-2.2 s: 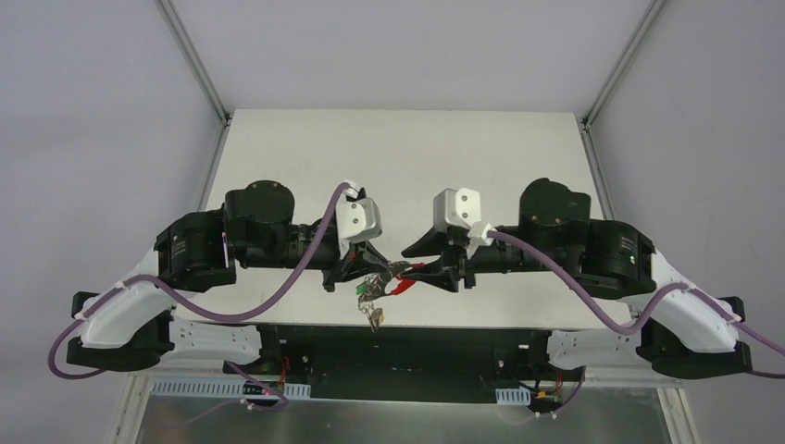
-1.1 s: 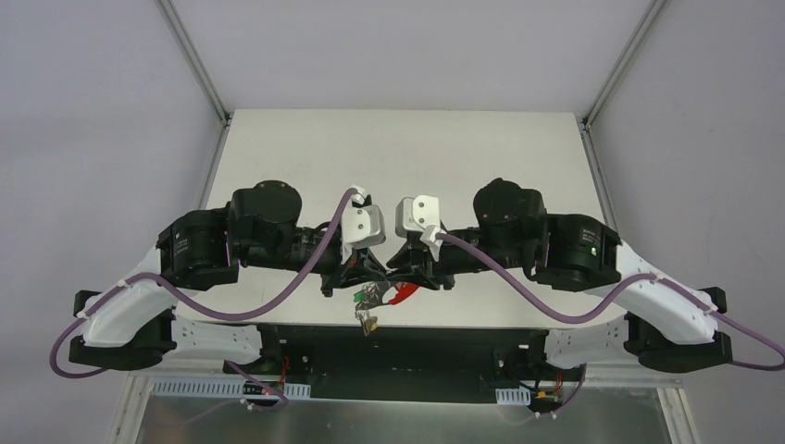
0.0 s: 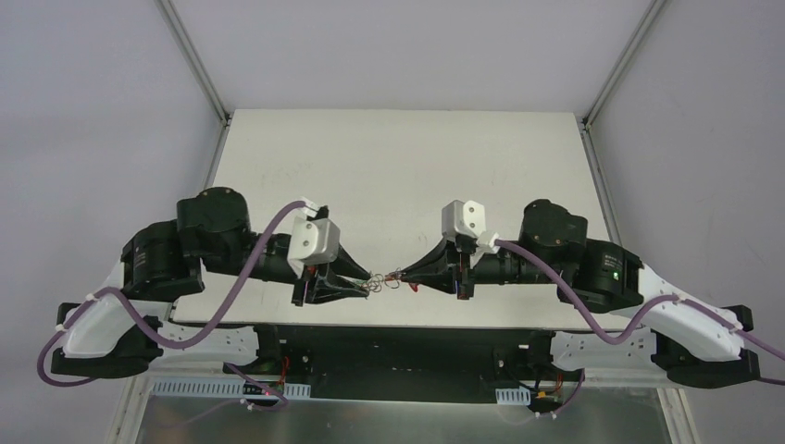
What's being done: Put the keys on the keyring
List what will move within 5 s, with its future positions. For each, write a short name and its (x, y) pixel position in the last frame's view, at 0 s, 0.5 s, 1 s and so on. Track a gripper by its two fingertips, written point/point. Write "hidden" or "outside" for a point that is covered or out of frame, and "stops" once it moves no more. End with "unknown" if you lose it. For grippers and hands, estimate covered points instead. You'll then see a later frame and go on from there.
metal keyring with red handle and keys: (385, 281) (378, 277) (379, 276) (380, 275) (384, 267) (388, 257) (387, 249) (375, 250) (361, 249) (366, 244) (370, 260)
robot's left gripper: (372, 280)/(371, 292) (383, 270)/(382, 285) (392, 272)/(392, 273) (393, 264)/(393, 266) (395, 254)/(396, 256) (387, 249)/(388, 251) (384, 237)/(384, 239) (374, 237)/(374, 238) (368, 232)/(368, 234) (363, 226)/(364, 228) (365, 244)/(366, 245)
robot's right gripper: (400, 274)/(400, 274) (395, 269)/(395, 269) (393, 264)/(393, 264) (392, 258)/(392, 258) (389, 250)/(389, 249) (385, 243)/(385, 243) (372, 226)/(372, 226) (372, 227)/(372, 227) (377, 232)/(379, 226) (411, 245)/(421, 212) (417, 281)/(428, 235)

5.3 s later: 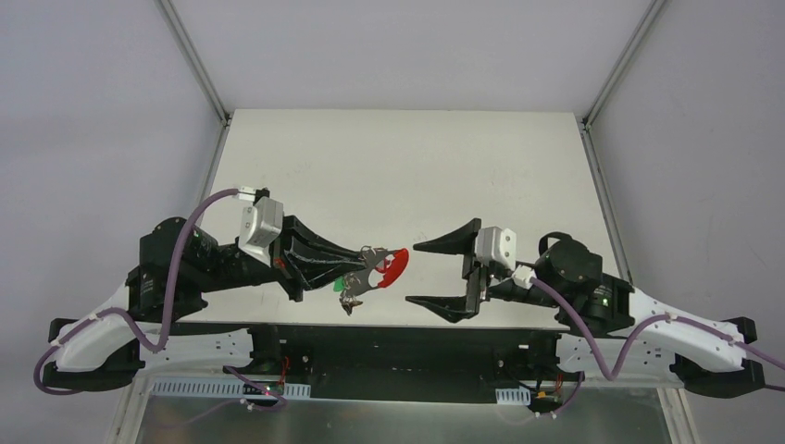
metal keyring with red handle and keys: (373, 271) (370, 281) (373, 284) (401, 243) (419, 226) (417, 221) (411, 224) stops
robot's left gripper: (367, 259)/(368, 261) (359, 270)/(359, 271) (356, 272)/(356, 279) (301, 221)/(313, 255) (287, 211)/(319, 240) (289, 216)/(325, 240) (306, 218)/(343, 245) (309, 211)/(348, 238) (333, 190)/(373, 217) (320, 184)/(359, 201) (314, 184)/(353, 202)
robot's right gripper: (406, 296)/(412, 248) (381, 308)/(381, 263) (381, 288)/(381, 287) (415, 236)/(416, 235) (431, 226)/(432, 226) (417, 224)/(418, 225) (410, 217)/(423, 225) (422, 197)/(452, 209) (436, 183)/(474, 186) (428, 187)/(471, 183) (428, 183)/(473, 178)

